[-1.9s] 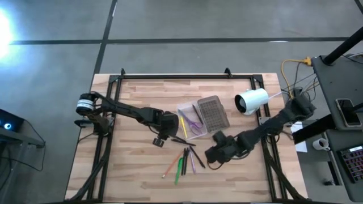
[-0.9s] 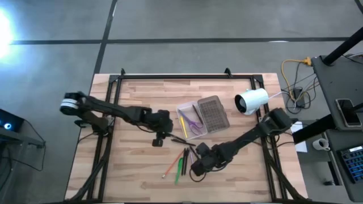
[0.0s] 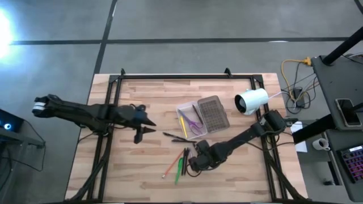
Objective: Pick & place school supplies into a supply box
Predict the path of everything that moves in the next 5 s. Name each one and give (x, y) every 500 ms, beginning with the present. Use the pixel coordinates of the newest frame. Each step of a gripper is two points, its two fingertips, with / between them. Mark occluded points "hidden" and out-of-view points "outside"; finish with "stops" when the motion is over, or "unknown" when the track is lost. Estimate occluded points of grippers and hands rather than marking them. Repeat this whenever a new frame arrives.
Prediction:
black pen: (197, 156) (197, 155) (196, 132) (192, 118) stops
black pen: (175, 137) (175, 137) (175, 137) (175, 137) (175, 137) (175, 137) (175, 137) (175, 137) (174, 138) (179, 130) (184, 123)
robot's left gripper: (156, 126)/(156, 130) (155, 126)/(155, 130) (155, 126)/(155, 130) (155, 121)/(156, 125) (155, 119)/(156, 122) (154, 121)/(155, 125) (165, 132)/(164, 137) (174, 134)/(173, 138) (172, 137)/(172, 137) (169, 131)/(169, 131) (188, 120)/(188, 121)
robot's right gripper: (202, 159)/(202, 159) (195, 156)/(195, 156) (204, 123)/(204, 123) (197, 118)/(197, 118) (194, 119)/(197, 117) (192, 124)/(197, 120) (205, 147)/(211, 142) (214, 154)/(221, 151) (217, 155)/(223, 151) stops

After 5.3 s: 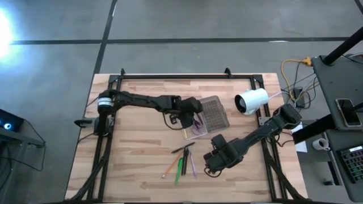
purple pen: (193, 165) (193, 165) (193, 165) (193, 165) (193, 165) (195, 164) (197, 159) (196, 127) (196, 117) stops
robot's left gripper: (192, 115)/(192, 115) (184, 119)/(183, 120) (190, 117)/(186, 120) (170, 127)/(170, 132) (154, 127)/(153, 132) (152, 126)/(152, 131) (152, 126)/(152, 131) (155, 126)/(155, 131) (155, 126)/(155, 131) (159, 131)/(159, 136) (167, 143)/(167, 148)
robot's right gripper: (218, 153)/(222, 151) (219, 153)/(221, 151) (218, 153)/(220, 151) (200, 163)/(204, 161) (192, 164)/(199, 162) (196, 162)/(199, 161) (198, 156)/(198, 156) (198, 121)/(198, 121) (195, 119)/(197, 117) (192, 118)/(198, 113) (203, 143)/(210, 141)

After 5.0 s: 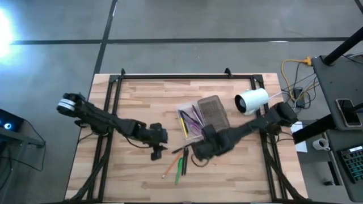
black pen: (183, 147) (183, 147) (182, 148) (182, 147) (180, 147) (180, 122) (184, 121) stops
robot's left gripper: (167, 143)/(167, 148) (178, 149)/(178, 154) (177, 146)/(177, 151) (179, 146)/(179, 149) (175, 147)/(175, 148) (180, 120)/(179, 120) (185, 116)/(184, 116) (192, 112)/(189, 114) (177, 127)/(176, 133) (169, 147)/(171, 152) (173, 155)/(175, 159)
robot's right gripper: (203, 143)/(210, 141) (212, 156)/(218, 153) (212, 156)/(218, 153) (211, 155)/(218, 153) (211, 154)/(218, 151) (211, 152)/(217, 150) (211, 152)/(217, 151) (211, 154)/(216, 152) (213, 158)/(217, 156) (209, 164)/(213, 163) (212, 162)/(216, 161)

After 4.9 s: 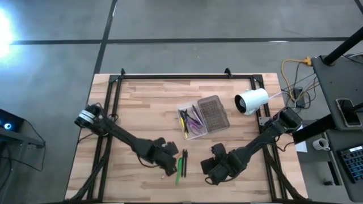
orange pencil: (172, 165) (173, 165) (172, 161) (175, 145) (184, 120) (188, 121) stops
robot's left gripper: (173, 155)/(175, 159) (174, 161)/(176, 164) (169, 159)/(169, 160) (179, 145)/(179, 145) (183, 114)/(183, 114) (191, 114)/(191, 114) (177, 133)/(177, 133) (156, 140)/(156, 140) (152, 140)/(152, 140) stops
robot's right gripper: (211, 162)/(215, 161) (211, 162)/(215, 161) (211, 162)/(215, 161) (208, 158)/(212, 157) (206, 156)/(210, 155) (205, 156)/(209, 156) (200, 167)/(204, 166) (191, 164)/(195, 164) (188, 167)/(192, 166) (186, 163)/(189, 163) (190, 163)/(192, 162)

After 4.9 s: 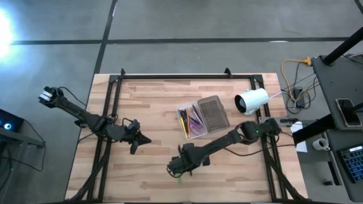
green pen: (179, 171) (179, 171) (179, 171) (179, 171) (179, 171) (179, 171) (179, 171) (178, 170) (177, 167) (181, 148) (187, 126)
black pen: (189, 162) (193, 160) (191, 140) (188, 119) stops
robot's left gripper: (151, 141)/(151, 141) (151, 141)/(151, 141) (152, 141)/(152, 141) (152, 140)/(152, 140) (154, 148)/(154, 150) (172, 163)/(170, 165) (178, 166)/(176, 168) (180, 164)/(178, 166) (175, 164)/(174, 165) (178, 153)/(178, 153) (188, 114)/(188, 114)
robot's right gripper: (190, 163)/(192, 162) (196, 160)/(197, 160) (197, 128)/(197, 128) (191, 119)/(193, 118) (186, 129)/(193, 123) (200, 154)/(207, 148) (208, 164)/(215, 158) (209, 163)/(217, 158) (209, 163)/(217, 157) (215, 158)/(222, 155) (213, 156)/(219, 153)

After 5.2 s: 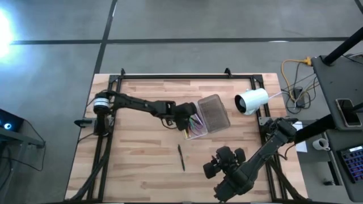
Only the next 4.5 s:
black pen: (181, 158) (181, 158) (181, 158) (181, 158) (181, 158) hidden (177, 153) (181, 152) (184, 151) (189, 135)
robot's left gripper: (188, 115)/(187, 115) (195, 107)/(192, 111) (165, 128)/(163, 134) (148, 133)/(148, 139) (146, 133)/(146, 139) (142, 131)/(142, 137) (138, 127)/(138, 133) stops
robot's right gripper: (213, 156)/(219, 153) (212, 156)/(218, 154) (193, 158)/(198, 155) (180, 167)/(186, 164) (182, 159)/(188, 157) (174, 156)/(179, 155) (175, 149)/(181, 149) (182, 150)/(186, 150) (185, 154)/(185, 154) (189, 132)/(189, 132)

